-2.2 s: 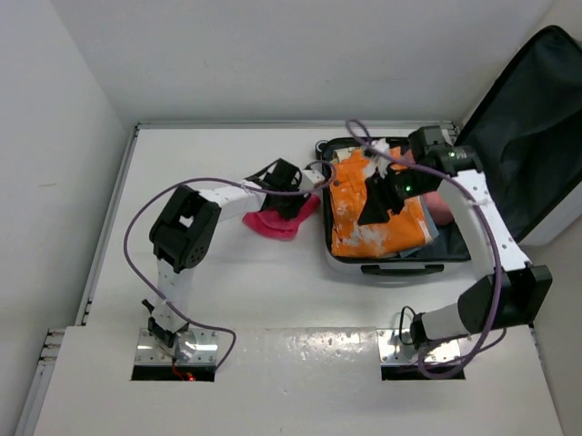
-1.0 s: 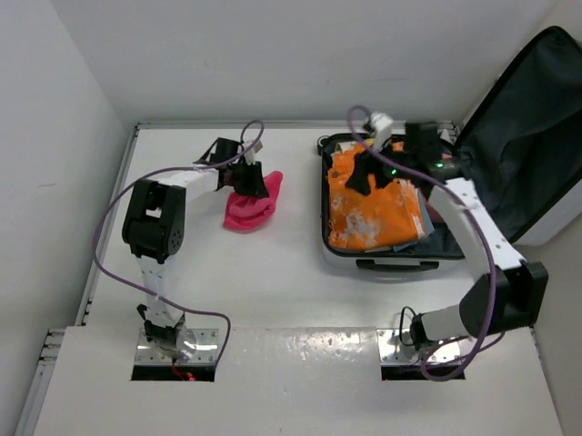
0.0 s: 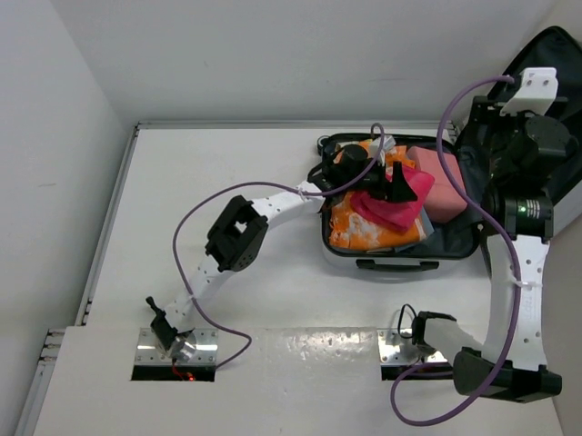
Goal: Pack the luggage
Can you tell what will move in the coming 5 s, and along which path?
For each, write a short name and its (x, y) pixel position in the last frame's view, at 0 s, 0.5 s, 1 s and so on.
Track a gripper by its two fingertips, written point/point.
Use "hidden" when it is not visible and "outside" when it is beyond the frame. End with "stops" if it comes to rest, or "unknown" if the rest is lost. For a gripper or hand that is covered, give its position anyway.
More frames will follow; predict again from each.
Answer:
space-print suitcase: (452, 169) (452, 169) (444, 167) (435, 165) (405, 184) (404, 189) (405, 189) (388, 186) (340, 184) (286, 183) (272, 183)
robot's left gripper: (397, 190)/(414, 195) (370, 133)/(387, 144) (322, 108)/(343, 116) (286, 114)/(308, 115) (233, 124)/(257, 119) (256, 143)/(280, 141) (262, 150)/(285, 147) (269, 167)/(290, 163) (251, 179)/(273, 174) (130, 149)/(154, 134) (149, 229)/(155, 225)
robot's right gripper: (485, 108)/(531, 110) (555, 75)/outside outside (440, 90)/(451, 83) (355, 112)/(378, 96) (505, 129)/(522, 127) (499, 180)/(514, 176) (470, 200)/(485, 198) (423, 195)/(436, 192) (344, 221)/(354, 211) (349, 222)/(358, 209)

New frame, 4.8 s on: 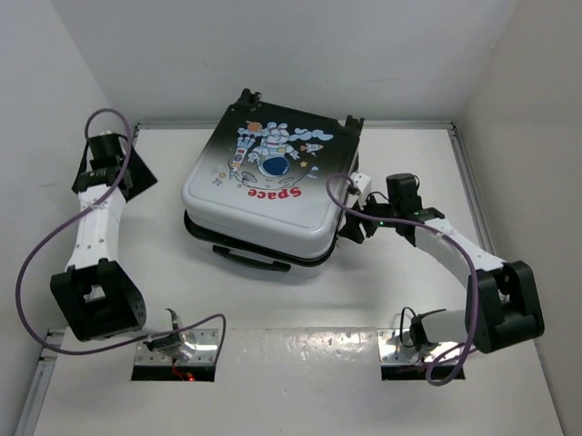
space-print suitcase: (272, 183) (272, 183) (286, 166) (290, 163) (294, 161) (295, 161) (295, 161) (295, 161) (295, 161) (293, 161) (285, 163)
robot's left gripper: (134, 193)/(150, 182) (185, 254)/(185, 254) (209, 209)/(211, 205) (195, 178)/(204, 165) (225, 207)/(235, 198) (228, 210)/(237, 201) (219, 216)/(227, 211) (227, 227)/(238, 218) (238, 229)/(249, 219) (244, 227)/(247, 224) (215, 211)/(218, 209)
robot's right gripper: (339, 231)/(347, 219) (373, 210)/(385, 201) (380, 216)/(393, 207) (381, 212)/(395, 204) (391, 207)/(406, 202) (397, 210)/(413, 205) (400, 218)/(417, 212) (399, 221)/(416, 216) (399, 223)/(416, 217) (391, 226)/(407, 221) (358, 224)/(371, 218)

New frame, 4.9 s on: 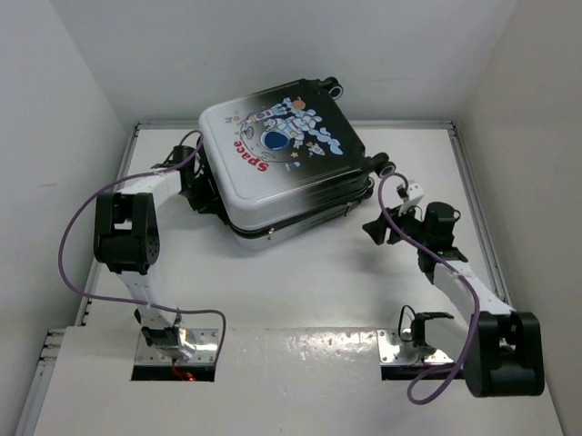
space-print suitcase: (285, 163) (285, 163) (285, 163) (285, 163) (285, 163) (284, 162) (282, 161) (276, 153) stops
robot's right gripper: (363, 224)/(377, 219) (373, 216)/(393, 203) (404, 173)/(414, 148) (382, 189)/(384, 162) (384, 174)/(392, 147) (371, 174)/(374, 146) (365, 168)/(366, 148) (369, 152)/(374, 132) (391, 157)/(403, 149) (337, 229)/(349, 223) (337, 197)/(349, 195)

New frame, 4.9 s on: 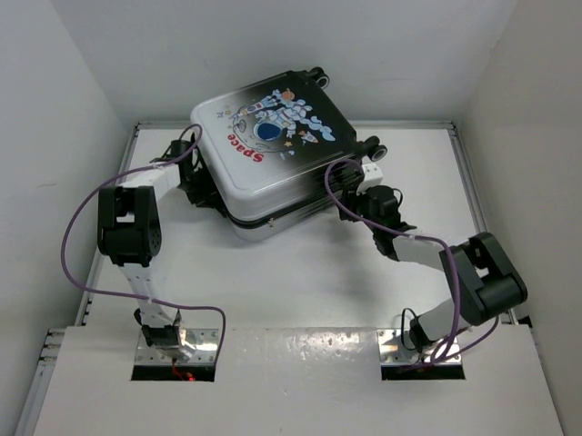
space-print suitcase: (276, 153) (276, 153) (276, 153) (276, 154) (269, 151) (272, 145) (272, 145) (265, 148) (246, 154) stops
robot's left gripper: (215, 207)/(219, 205) (215, 206)/(219, 204) (215, 207)/(219, 205) (210, 207)/(214, 205) (200, 200)/(203, 198) (200, 193)/(204, 191) (200, 193)/(204, 191) (190, 189)/(194, 188) (174, 183)/(177, 182) stops
robot's right gripper: (338, 201)/(351, 198) (339, 194)/(349, 192) (345, 192)/(346, 191) (350, 193)/(351, 193) (350, 195)/(351, 194) (355, 181)/(356, 181) (355, 178)/(356, 178) (409, 139)/(409, 139) (395, 153)/(399, 154) (341, 202)/(346, 199) (318, 209)/(322, 204)

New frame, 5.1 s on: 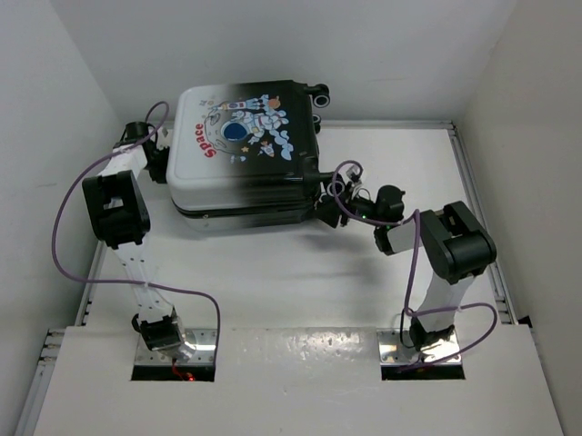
space-print suitcase: (246, 154) (246, 154) (247, 154) (249, 153) (251, 152) (253, 153) (263, 160) (262, 161) (266, 165) (279, 168) (284, 169)
robot's left gripper: (177, 184)/(180, 183) (178, 184)/(180, 184) (177, 185)/(180, 184) (176, 187)/(179, 186) (177, 188)/(180, 187) (166, 191)/(188, 186) (169, 178)/(195, 183) (132, 152)/(156, 142) (181, 152)/(198, 144) (218, 126)/(235, 119) (123, 112)/(147, 102)
robot's right gripper: (313, 211)/(317, 205) (312, 207)/(317, 201) (314, 205)/(316, 204) (332, 188)/(332, 188) (327, 156)/(327, 156) (336, 148)/(342, 147) (344, 135)/(346, 137) (331, 164)/(333, 166) (332, 202)/(333, 202) (338, 228)/(339, 227) (405, 161)/(405, 161)

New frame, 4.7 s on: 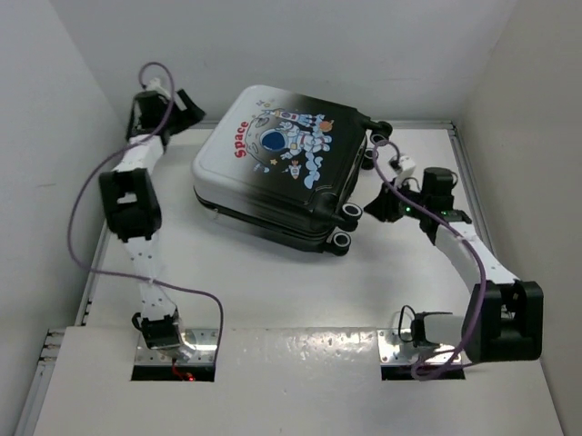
space-print suitcase: (284, 169) (284, 169) (284, 169) (282, 171) (290, 171) (297, 170) stops
robot's left gripper: (180, 121)/(200, 111) (166, 158)/(179, 154) (210, 215)/(210, 215) (215, 215)/(215, 215) (218, 190)/(219, 189) (200, 177)/(218, 164) (180, 152)/(205, 146) (180, 169)/(205, 161) (177, 169)/(202, 161) (179, 169)/(203, 160) (184, 168)/(210, 161)
robot's right gripper: (365, 206)/(368, 205) (403, 136)/(403, 136) (371, 130)/(373, 131) (350, 148)/(350, 148) (360, 175)/(360, 175) (402, 185)/(409, 189) (384, 189)/(407, 187) (363, 204)/(391, 197) (367, 202)/(381, 198) (367, 188)/(382, 181) (371, 192)/(386, 187)

